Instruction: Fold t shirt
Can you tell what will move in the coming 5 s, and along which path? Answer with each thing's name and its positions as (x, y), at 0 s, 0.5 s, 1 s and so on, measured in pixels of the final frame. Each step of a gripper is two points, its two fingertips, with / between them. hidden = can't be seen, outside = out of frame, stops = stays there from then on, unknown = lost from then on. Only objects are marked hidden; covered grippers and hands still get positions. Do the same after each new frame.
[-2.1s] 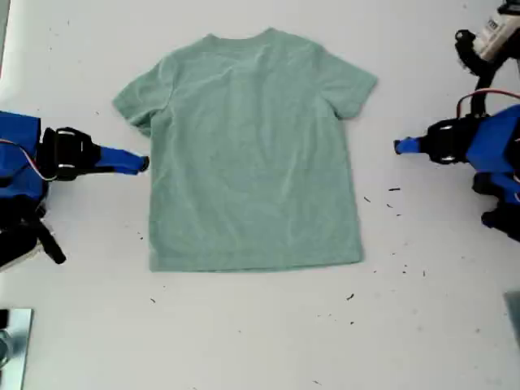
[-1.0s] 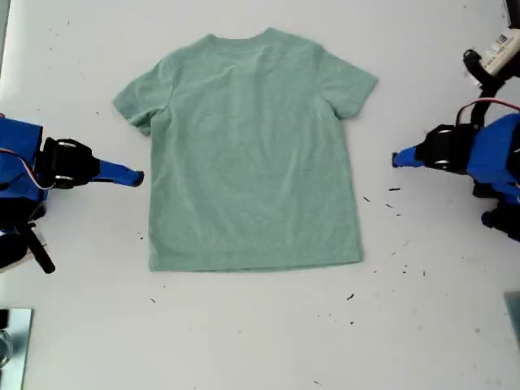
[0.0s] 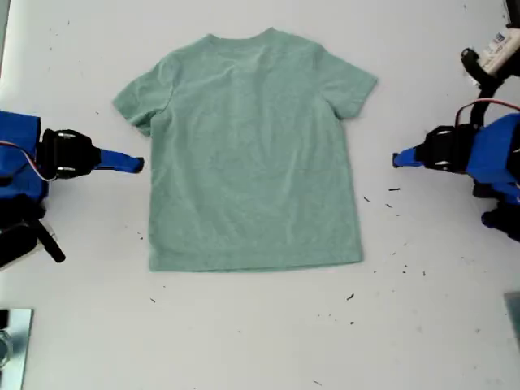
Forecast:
green t-shirt: (249, 150) (249, 150) (249, 150) (249, 150) (255, 147) (263, 146) (263, 150) (257, 155) stops
robot's left gripper: (141, 175)/(141, 175) (141, 181)/(141, 181) (141, 181)/(141, 181) (141, 181)/(141, 181) (141, 182)/(141, 182) (141, 182)/(141, 182) (141, 182)/(141, 182) (141, 182)/(141, 182) (141, 182)/(141, 182) (141, 182)/(141, 182) (125, 138)/(126, 138)
robot's right gripper: (402, 163)/(400, 162) (404, 141)/(402, 141) (396, 37)/(368, 41) (399, 48)/(355, 57) (378, 67)/(349, 74) (376, 51)/(376, 51) (317, 58)/(317, 58) (272, 92)/(247, 96) (355, 89)/(345, 91) (407, 170)/(405, 170) (406, 168)/(404, 168)

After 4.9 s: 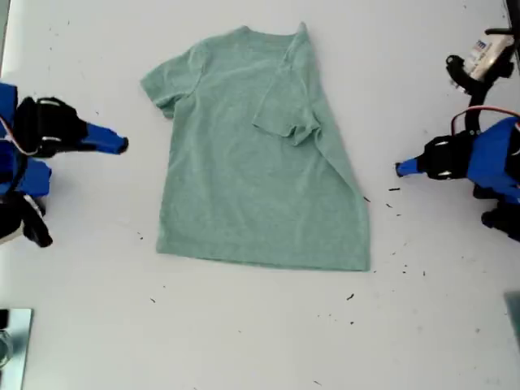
robot's left gripper: (128, 155)/(129, 155) (134, 63)/(150, 62) (154, 78)/(183, 77) (156, 95)/(166, 94) (167, 43)/(167, 43) (259, 100)/(260, 100) (222, 49)/(239, 50) (138, 162)/(138, 162) (141, 176)/(141, 176) stops
robot's right gripper: (406, 168)/(404, 168) (406, 168)/(404, 168) (406, 169)/(404, 169) (405, 171)/(403, 171) (405, 171)/(403, 171) (405, 171)/(403, 171) (405, 171)/(403, 171) (405, 171)/(404, 171) (410, 172)/(408, 173) (379, 190)/(343, 200) (370, 215)/(336, 225)

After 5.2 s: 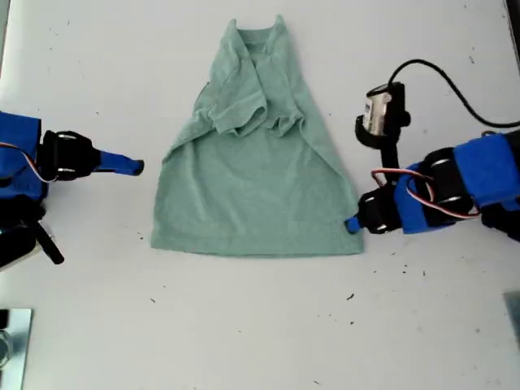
green t-shirt: (256, 158) (278, 164) (264, 159) (262, 158) (262, 158) (262, 158) (262, 158) (262, 158) (258, 158) stops
robot's left gripper: (141, 177)/(141, 177) (141, 177)/(141, 177) (141, 177)/(141, 177) (141, 177)/(141, 177) (141, 177)/(141, 177) (141, 177)/(141, 177) (124, 186)/(124, 186) (168, 208)/(198, 214) (186, 221)/(192, 222) (178, 201)/(179, 201) (266, 222)/(274, 225)
robot's right gripper: (370, 219)/(358, 222) (390, 208)/(390, 208) (321, 209)/(321, 209) (298, 219)/(273, 228) (372, 174)/(369, 175) (405, 181)/(403, 182) (402, 178)/(400, 178) stops

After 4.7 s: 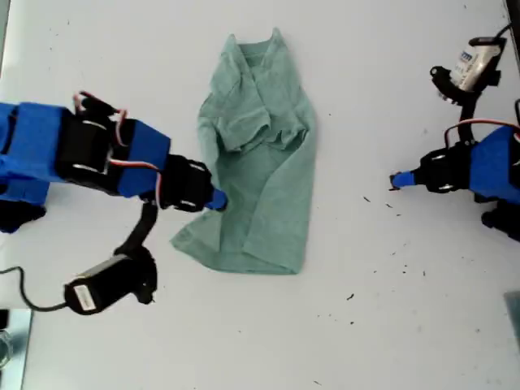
green t-shirt: (253, 161) (261, 158) (261, 158) (261, 158) (261, 158) (261, 158) (261, 160) (262, 171) (258, 178) (253, 147) (252, 143)
robot's left gripper: (222, 207)/(222, 207) (256, 215)/(279, 223) (187, 143)/(196, 142) (136, 194)/(136, 194) (170, 204)/(179, 206) (211, 236)/(240, 248) (220, 244)/(241, 253) (234, 266)/(235, 267) (242, 239)/(242, 240) (225, 138)/(248, 141) (150, 98)/(165, 90)
robot's right gripper: (401, 180)/(399, 180) (401, 180)/(399, 180) (401, 180)/(399, 180) (401, 180)/(399, 180) (359, 188)/(353, 190) (319, 216)/(289, 229) (311, 238)/(290, 246) (313, 253)/(312, 254) (293, 206)/(292, 207) (283, 112)/(261, 116) (386, 93)/(375, 88)

